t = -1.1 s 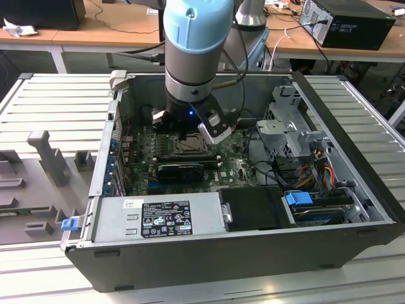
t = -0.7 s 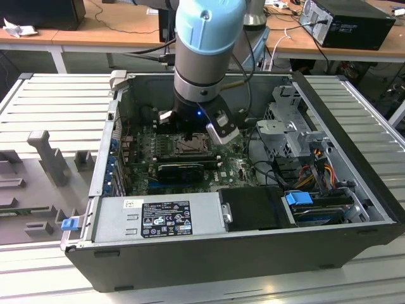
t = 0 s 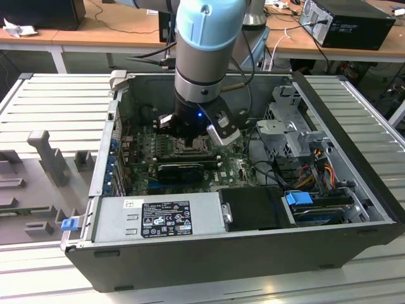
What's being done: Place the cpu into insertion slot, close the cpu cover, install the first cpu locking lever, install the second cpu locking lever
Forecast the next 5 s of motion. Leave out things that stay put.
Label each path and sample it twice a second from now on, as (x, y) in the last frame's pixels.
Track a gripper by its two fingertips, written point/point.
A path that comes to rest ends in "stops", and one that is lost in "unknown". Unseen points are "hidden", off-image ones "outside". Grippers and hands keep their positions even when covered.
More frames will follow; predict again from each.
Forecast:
metal CPU locking lever: (189, 146) (189, 148) (188, 149) (188, 151) stops
gripper: (189, 146)/(188, 146) (185, 149)/(185, 149) (180, 154)/(180, 154) (178, 156)/(178, 156) (176, 157)/(176, 157) (176, 158)/(175, 158) (174, 158)/(173, 158) (173, 156)/(173, 156) (173, 156)/(172, 156) (172, 155)/(171, 155) (171, 150)/(171, 150)

